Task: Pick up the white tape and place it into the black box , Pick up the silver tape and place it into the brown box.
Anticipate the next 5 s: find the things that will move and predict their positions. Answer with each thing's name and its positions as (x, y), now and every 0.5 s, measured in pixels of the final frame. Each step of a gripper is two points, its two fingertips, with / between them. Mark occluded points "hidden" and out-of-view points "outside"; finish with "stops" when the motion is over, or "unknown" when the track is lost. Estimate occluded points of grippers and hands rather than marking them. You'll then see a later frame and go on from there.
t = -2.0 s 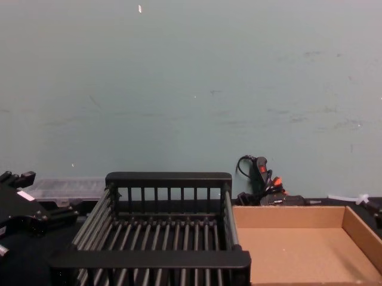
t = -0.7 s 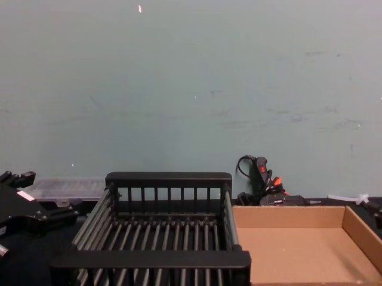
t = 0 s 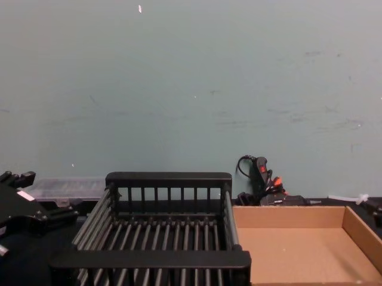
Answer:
robot's right gripper: (369, 199)/outside (375, 201)/outside (378, 207)/outside (370, 223)/outside (363, 244)/outside (350, 278)/outside outside outside outside outside outside

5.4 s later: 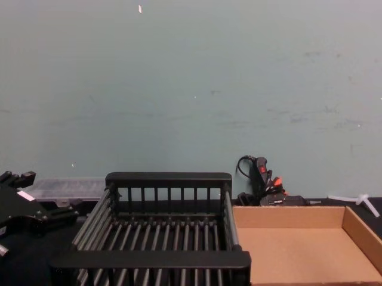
silver tape roll: hidden hidden hidden (337, 272) (329, 224) (315, 211) (308, 221) (307, 238) (307, 244) stops
robot's right gripper: outside outside outside (344, 249)/(350, 245) (336, 196)/(342, 193) (322, 183)/(327, 180) (313, 200)/(318, 198) (314, 211)/(319, 209) (307, 213)/(323, 205) (299, 217)/(330, 201) (297, 218)/(333, 200)

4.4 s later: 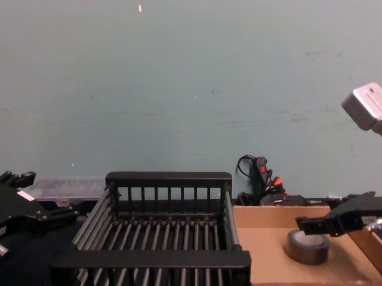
robot's right gripper: (300, 217)/(329, 202) (297, 218)/(333, 200) (304, 214)/(341, 197) (310, 233)/(349, 214) (293, 275)/(335, 248) outside/(306, 285) outside outside outside outside outside

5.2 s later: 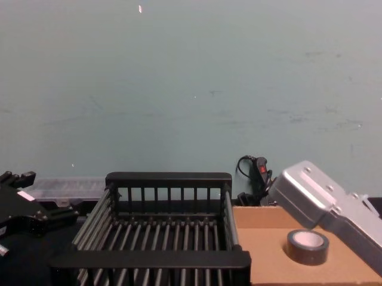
white tape roll: hidden hidden hidden hidden hidden (212, 272) (218, 211) (204, 177) (188, 180) (179, 197) (181, 215)
robot's right gripper: outside outside outside outside outside (238, 253)/(243, 249) (238, 179)/(243, 176) (223, 152)/(227, 149) (205, 155)/(210, 153) (197, 175)/(201, 173) (196, 178)/(200, 176)

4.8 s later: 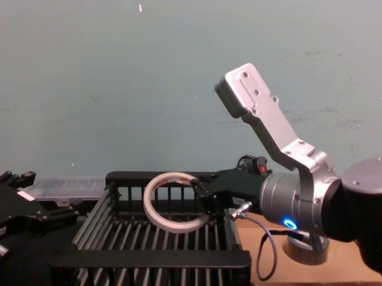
white tape roll: (177, 203) (187, 235) (189, 241) stops
robot's right gripper: (196, 179)/(200, 176) (192, 180)/(203, 174) (182, 186)/(210, 169) (176, 188)/(215, 165) (217, 161)/(256, 142) (285, 159)/(326, 142) (328, 188)/(371, 172) (333, 198)/(376, 182) stops

